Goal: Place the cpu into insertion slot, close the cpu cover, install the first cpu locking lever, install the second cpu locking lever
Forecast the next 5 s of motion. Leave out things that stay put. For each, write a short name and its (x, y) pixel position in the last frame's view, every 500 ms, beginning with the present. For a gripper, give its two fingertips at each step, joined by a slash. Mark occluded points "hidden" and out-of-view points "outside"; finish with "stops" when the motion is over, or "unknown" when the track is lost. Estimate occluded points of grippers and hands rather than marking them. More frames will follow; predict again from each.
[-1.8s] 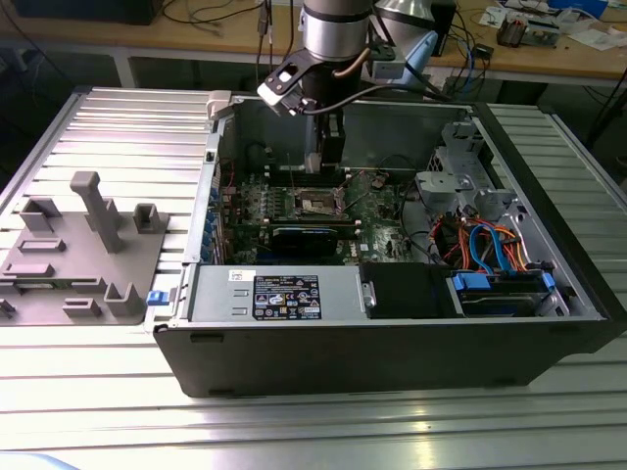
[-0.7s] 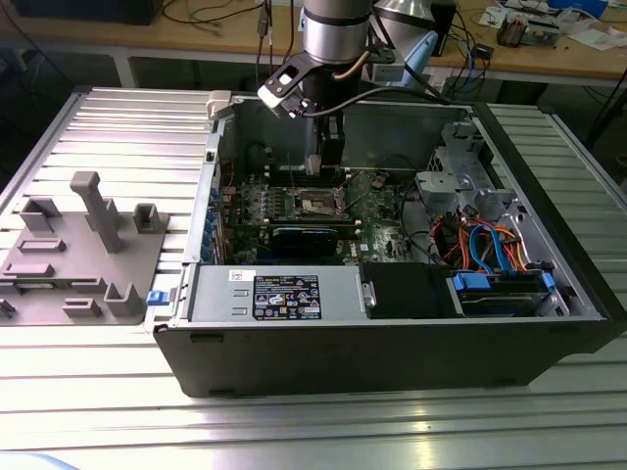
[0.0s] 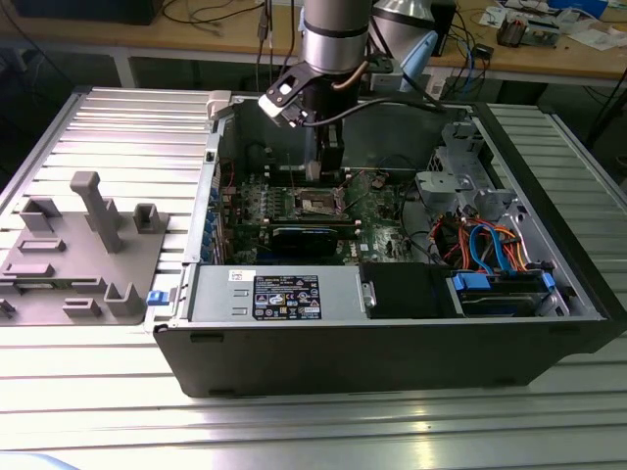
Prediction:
square silver CPU: (318, 173) (318, 176) (318, 181) (318, 189) (318, 192) (318, 195) (317, 197) stops
gripper: (325, 181)/(323, 162) (325, 185)/(322, 166) (325, 189)/(322, 170) (324, 201)/(321, 182) (324, 202)/(321, 184) (323, 205)/(320, 186) (322, 208)/(320, 189) stops

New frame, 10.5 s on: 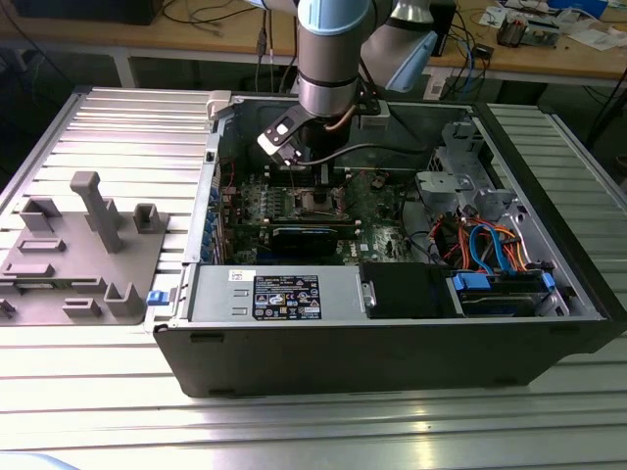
gripper: (319, 199)/(319, 199) (318, 196)/(318, 196) (318, 196)/(318, 195) (319, 191)/(319, 190) (319, 187)/(319, 187) (320, 183)/(320, 183) (320, 179)/(320, 178) (320, 177)/(320, 177) stops

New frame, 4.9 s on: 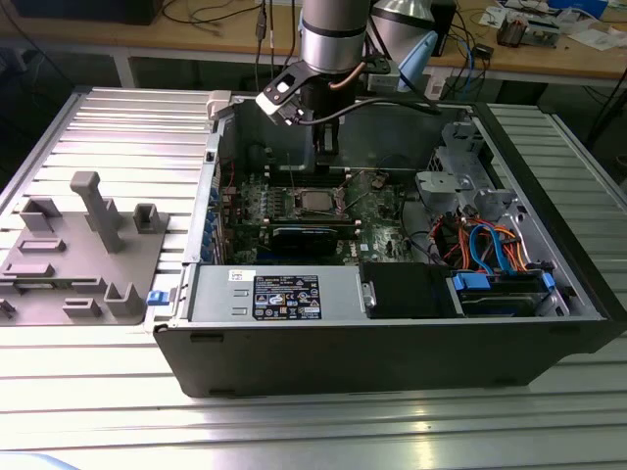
gripper: (321, 172)/(321, 172) (321, 172)/(321, 172) (325, 172)/(324, 172) (328, 172)/(328, 172) (330, 172)/(330, 172) (336, 173)/(336, 172) (337, 173)/(337, 173) stops

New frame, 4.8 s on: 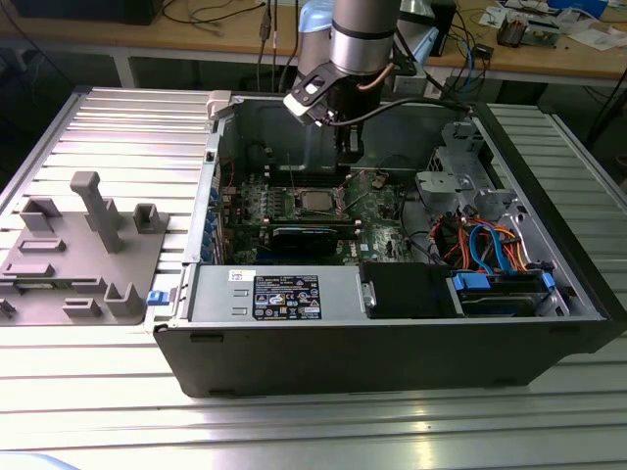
gripper: (341, 173)/(341, 173) (343, 173)/(343, 173) (344, 173)/(344, 173) (350, 173)/(350, 173) (355, 173)/(355, 173) (360, 173)/(360, 173) (365, 174)/(365, 173) (370, 174)/(370, 174) (374, 175)/(374, 174) (379, 175)/(379, 175) (381, 179)/(381, 179)

